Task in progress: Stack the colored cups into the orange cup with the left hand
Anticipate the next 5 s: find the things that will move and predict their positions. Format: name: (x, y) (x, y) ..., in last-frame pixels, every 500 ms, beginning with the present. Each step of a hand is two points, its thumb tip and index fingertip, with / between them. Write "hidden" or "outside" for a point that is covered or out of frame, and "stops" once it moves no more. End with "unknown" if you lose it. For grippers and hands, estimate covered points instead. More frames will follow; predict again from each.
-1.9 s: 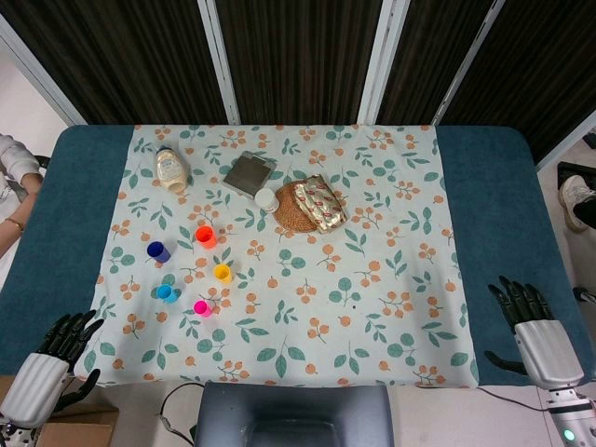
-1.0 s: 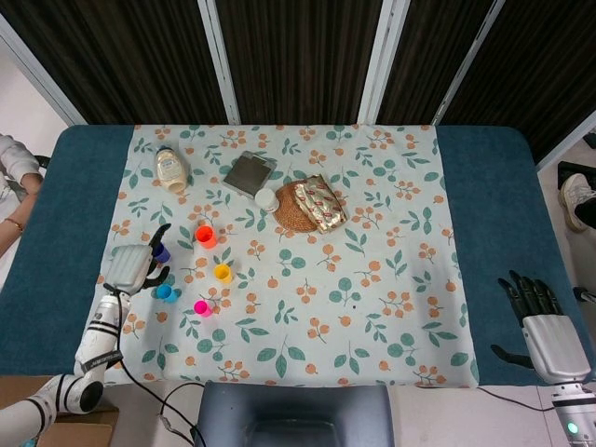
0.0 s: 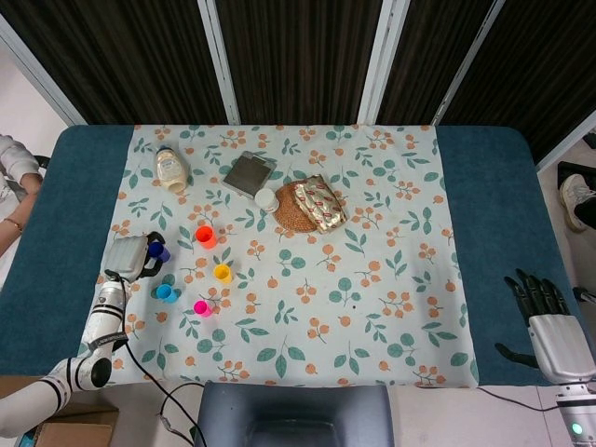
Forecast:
dark blue cup: (158, 251) (189, 235) (205, 226) (202, 230) (204, 234) stops
yellow cup: (223, 273) (223, 273) (223, 273) (223, 273) (223, 273) (223, 273) (223, 273) (222, 273) (216, 249) (198, 231) (200, 231)
left robot hand: (161, 259)/(164, 242) (191, 244)/(194, 226) (206, 235)/(210, 217) (203, 238)/(207, 221) (211, 248)/(217, 215) (223, 274)/(230, 232) (223, 287)/(231, 256) (222, 284)/(227, 263) (217, 258)/(220, 239) (200, 239)/(200, 220) (198, 241)/(199, 210)

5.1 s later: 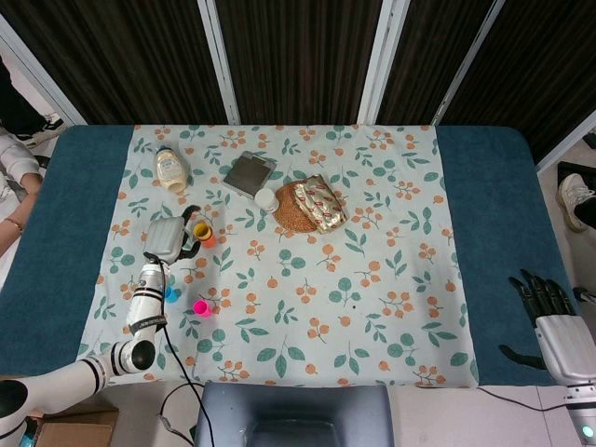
light blue cup: (167, 293) (167, 293) (167, 293) (166, 294) (170, 277) (196, 224) (197, 229) (204, 233) stops
left robot hand: (198, 242)/(199, 208) (203, 271)/(206, 224) (175, 299)/(179, 257) (167, 304)/(170, 285) (171, 284)/(173, 267) (197, 233)/(197, 215) (199, 237)/(199, 220) (208, 243)/(205, 199) (197, 311)/(203, 262) (197, 329)/(200, 282) (202, 320)/(208, 298)
right robot hand: (500, 346)/(509, 277) (495, 349)/(504, 280) (494, 351)/(501, 282) (494, 350)/(501, 281) (493, 350)/(499, 282) (497, 345)/(506, 277) (498, 345)/(508, 276) (497, 345)/(507, 277) (493, 350)/(498, 282) stops

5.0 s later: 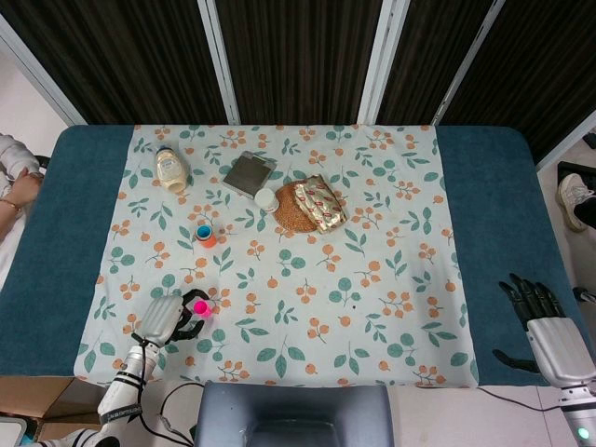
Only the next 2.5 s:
pink cup: (202, 308) (201, 303) (196, 230) (200, 230) stops
left robot hand: (202, 320)/(208, 298) (202, 310)/(206, 294) (199, 238)/(199, 223) (203, 237)/(203, 222) (200, 248)/(200, 226) (190, 276)/(192, 230)

